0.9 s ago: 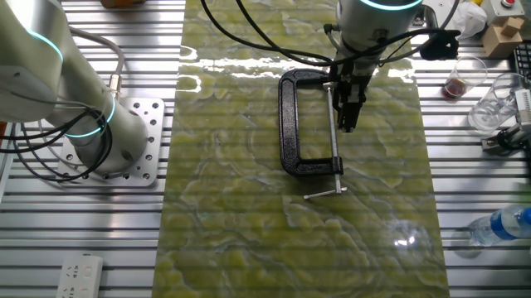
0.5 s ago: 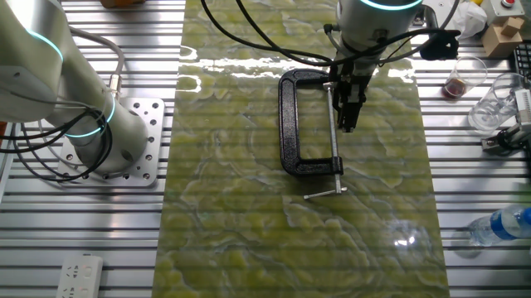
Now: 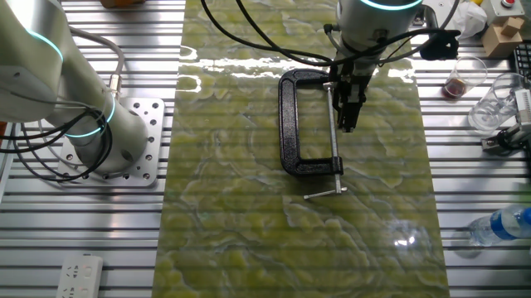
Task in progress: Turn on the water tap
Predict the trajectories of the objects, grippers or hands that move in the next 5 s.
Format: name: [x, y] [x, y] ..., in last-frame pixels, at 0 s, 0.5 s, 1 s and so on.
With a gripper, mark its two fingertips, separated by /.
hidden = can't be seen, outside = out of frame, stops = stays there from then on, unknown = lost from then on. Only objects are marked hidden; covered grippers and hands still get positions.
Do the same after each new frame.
gripper: [339, 82]/[343, 125] [337, 90]/[344, 121] [338, 101]/[340, 112] [339, 107]/[339, 107] [339, 107]/[339, 107] [340, 107]/[340, 107] [338, 107]/[338, 107] [339, 107]/[339, 107] [350, 99]/[350, 99] [365, 77]/[365, 77] [367, 70]/[367, 70]

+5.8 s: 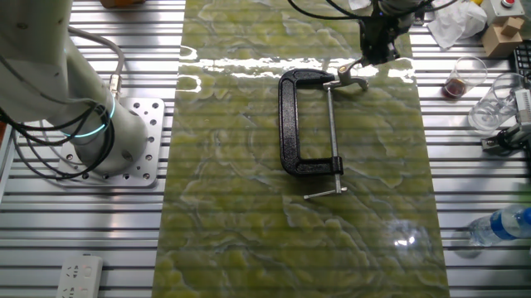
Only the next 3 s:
gripper: [363, 63]/[363, 63] [357, 59]/[357, 59] [351, 57]/[351, 57] [349, 59]/[349, 59] [349, 59]/[349, 59] [360, 64]/[360, 64] [351, 74]/[351, 74]

